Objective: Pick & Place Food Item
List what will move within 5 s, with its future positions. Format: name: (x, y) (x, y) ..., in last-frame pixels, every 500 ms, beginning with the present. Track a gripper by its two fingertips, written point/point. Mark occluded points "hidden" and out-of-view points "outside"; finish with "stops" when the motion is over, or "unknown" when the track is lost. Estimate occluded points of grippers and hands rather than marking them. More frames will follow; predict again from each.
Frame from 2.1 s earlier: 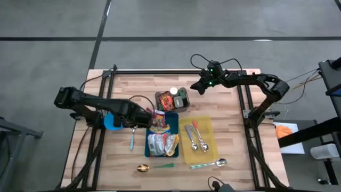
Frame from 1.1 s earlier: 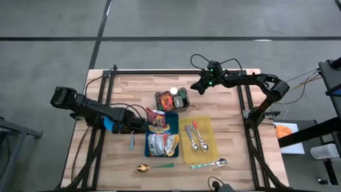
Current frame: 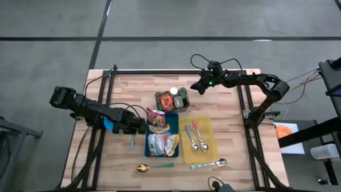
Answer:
spoon with light blue handle: (133, 137) (140, 126) (147, 116) (159, 112) (181, 115) (185, 124) (185, 135) (185, 137) stops
robot's left gripper: (134, 133)/(134, 133) (134, 133)/(135, 133) (142, 115)/(142, 115) (160, 97)/(160, 97) (182, 107)/(182, 107) (192, 120)/(192, 120) (187, 132)/(187, 132) (185, 133)/(186, 133) (185, 132)/(189, 132) (186, 119)/(190, 120) (177, 117)/(182, 120)

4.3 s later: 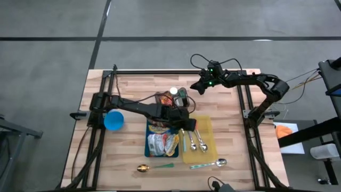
robot's left gripper: (186, 127)/(191, 128) (182, 113)/(187, 116) (168, 128)/(172, 133) (157, 143)/(159, 150) (156, 157)/(157, 163) (153, 167)/(154, 173) (153, 169)/(155, 175) (154, 167)/(155, 173) (153, 166)/(154, 172) stops

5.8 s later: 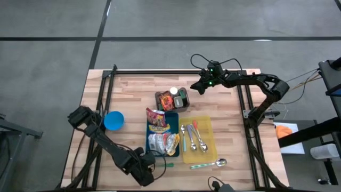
gold spoon with green handle: (155, 167) (155, 167) (155, 167) (154, 167) (154, 167) (154, 167) (153, 166) (152, 168) (152, 166) (155, 160) (164, 143)
robot's left gripper: (150, 164)/(152, 170) (147, 170)/(150, 175) (143, 168)/(146, 172) (148, 164)/(151, 170) (150, 164)/(152, 170) (151, 166)/(152, 171) (151, 168)/(151, 168) (151, 169)/(151, 169) (150, 169)/(150, 170) (151, 163)/(151, 163) (159, 143)/(159, 144)

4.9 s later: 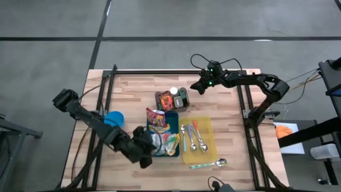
gold spoon with green handle: (161, 147) (175, 125) (186, 123) (193, 129) (192, 137) (191, 137) (192, 140) stops
robot's left gripper: (156, 148)/(156, 148) (172, 129)/(172, 129) (184, 118)/(184, 118) (194, 133)/(194, 133) (190, 141)/(191, 141) (189, 141)/(190, 140) (189, 140)/(193, 140) (193, 124)/(196, 127) (189, 102)/(191, 108) (187, 91)/(188, 95) (170, 81)/(170, 84)

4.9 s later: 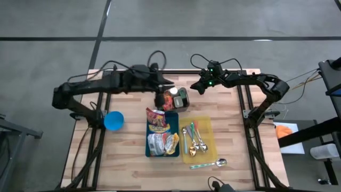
robot's left gripper: (174, 82)/(175, 85) (153, 82)/(153, 84) (138, 89)/(139, 90) (130, 89)/(130, 91) (127, 89)/(128, 91) (131, 93)/(132, 95) stops
robot's right gripper: (190, 88)/(191, 86) (190, 88)/(191, 86) (190, 88)/(191, 86) (190, 88)/(191, 86) (190, 88)/(191, 86) (190, 88)/(191, 86) (190, 88)/(191, 86) (189, 87)/(190, 86) (185, 90)/(185, 89) (194, 100)/(195, 97) (212, 127)/(211, 123)

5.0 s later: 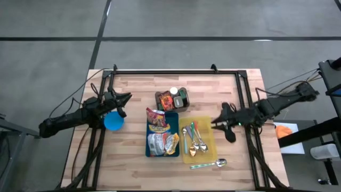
robot's right gripper: (212, 127)/(211, 123) (220, 153)/(220, 149) (220, 166)/(220, 162) (212, 171)/(213, 167) (212, 172)/(212, 165) (212, 169)/(213, 162) (212, 169)/(212, 163) (212, 167)/(212, 165) (212, 167)/(213, 166) (213, 171)/(213, 170) (213, 175)/(213, 174)

